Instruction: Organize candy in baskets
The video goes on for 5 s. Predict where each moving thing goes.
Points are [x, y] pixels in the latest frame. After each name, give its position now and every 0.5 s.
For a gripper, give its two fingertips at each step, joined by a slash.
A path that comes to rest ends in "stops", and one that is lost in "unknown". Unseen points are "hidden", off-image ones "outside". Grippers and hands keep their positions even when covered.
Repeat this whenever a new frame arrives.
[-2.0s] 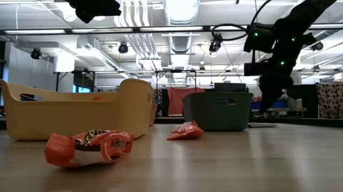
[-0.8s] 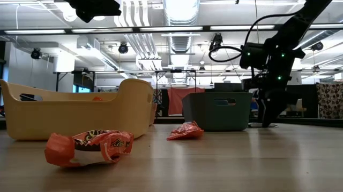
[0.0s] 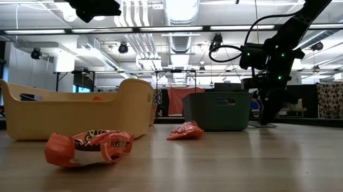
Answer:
silver and blue candy bar: [262, 125] [266, 125] [270, 126] [273, 127] [280, 129] [304, 131] [305, 131] [305, 131] [305, 131] [305, 131] [303, 133]
robot's left gripper: [119, 12]/[118, 7] [119, 11]/[118, 7] [119, 11]/[118, 7] [119, 11]/[118, 7] [119, 11]/[118, 7] [123, 14]/[122, 9] [142, 8]/[141, 3] [150, 1]/outside outside outside outside
robot's right gripper: [266, 130]/[265, 129] [266, 121]/[266, 121] [272, 119]/[272, 119] [276, 123]/[276, 123] [285, 125]/[285, 125] [311, 126]/[311, 126] [299, 116]/[299, 116] [288, 121]/[288, 121] [290, 115]/[290, 115] [300, 120]/[300, 120] [297, 125]/[297, 125]

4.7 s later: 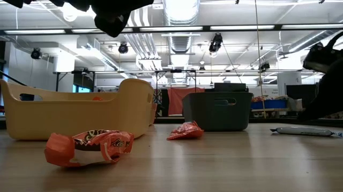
silver and blue candy bar: [305, 131] [301, 134] [296, 137] [295, 137] [295, 137] [295, 137] [295, 137] [294, 137] [292, 136] [286, 122] [259, 68]
robot's left gripper: outside outside outside [204, 3]/outside [219, 39]/[221, 35] [249, 47]/[254, 44] [247, 34]/[252, 30] [238, 12]/[242, 7] [235, 13]/[238, 8] [211, 9]/[212, 4] [162, 17]/[161, 15]
robot's right gripper: [300, 121]/[300, 121] [294, 131]/[294, 131] [281, 132]/[281, 132] [295, 107]/[295, 107] [328, 87]/[328, 87] [317, 97]/[317, 97] [297, 104]/[285, 105] [282, 142]/[269, 133] [280, 148]/[277, 146] [280, 133]/[278, 132] [244, 60]/[243, 61]

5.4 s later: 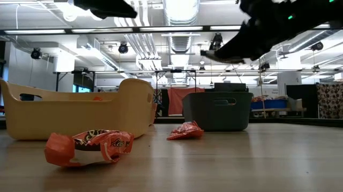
orange Reese's packet: [186, 131] [186, 131] [186, 131] [186, 131] [186, 131] [186, 131] [186, 131] [186, 131] [184, 131] [185, 120] [172, 76]
robot's left gripper: [137, 15]/[134, 13] [117, 20]/[117, 17] [120, 17]/[120, 15] [121, 19]/[121, 16] [121, 19]/[121, 17] stops
robot's right gripper: [215, 56]/[215, 57] [209, 68]/[210, 69] [208, 68]/[211, 69] [206, 66]/[209, 69] [213, 46]/[210, 49] [204, 63]/[199, 64] [196, 100]/[191, 96] [199, 130]/[193, 122] [198, 139]/[195, 135] [198, 131]/[198, 131] [188, 54]/[188, 54]

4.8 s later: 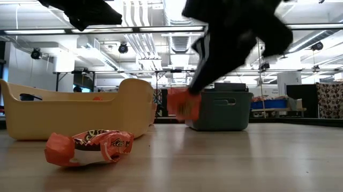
orange Reese's packet: [185, 105] [151, 32] [130, 48] [126, 71] [128, 76] [134, 82] hidden hidden hidden hidden hidden
robot's left gripper: [121, 21]/[121, 18] [120, 11]/[119, 8] outside outside outside outside outside [105, 11]/[102, 8] [109, 19]/[107, 17] [111, 20]/[108, 18] [112, 20]/[110, 18]
robot's right gripper: [193, 93]/[193, 93] [163, 5]/[163, 5] [136, 32]/[136, 32] [135, 64]/[135, 64] [133, 62]/[137, 65] [135, 60]/[143, 66] [153, 72]/[160, 75] [150, 55]/[156, 59] [227, 54]/[224, 65] [330, 68]/[310, 74] outside

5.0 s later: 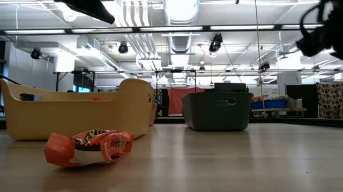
small white and blue candy packet: hidden hidden hidden hidden hidden [338, 105] [270, 56] [232, 52] [220, 67] hidden hidden
robot's left gripper: [112, 20]/[110, 18] [112, 22]/[110, 20] [113, 22]/[111, 21] [113, 22]/[111, 21] [113, 22]/[111, 21] [113, 22]/[111, 21] [116, 21]/[115, 20] [118, 20]/[117, 19] [118, 20]/[117, 19] [117, 20]/[117, 19] [111, 6]/[107, 1]
robot's right gripper: outside outside outside outside outside outside [263, 40]/[263, 41] [228, 46]/[229, 47] [216, 62]/[219, 64] [210, 51]/[215, 56] [227, 24]/[228, 31]

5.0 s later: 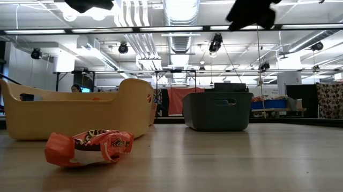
orange, brown and white Reese's packet: [88, 148] [88, 148] [88, 148] [88, 148] [88, 150] [92, 149] [97, 73] [86, 50] [74, 46] hidden hidden
robot's left gripper: [111, 6]/[107, 1] outside [61, 5]/outside [81, 74]/[35, 69] [89, 137]/[33, 173] [87, 162]/[71, 178] [80, 98]/[80, 98] outside [67, 53]/[67, 53] [70, 84]/[70, 84] [72, 84]/[69, 85]
robot's right gripper: [227, 24]/[228, 31] outside/[273, 1] outside outside/[328, 10] outside/[330, 9] outside/[328, 9] outside/[325, 10] outside/[314, 11] outside/[308, 12] outside/[308, 12] outside/[309, 16]

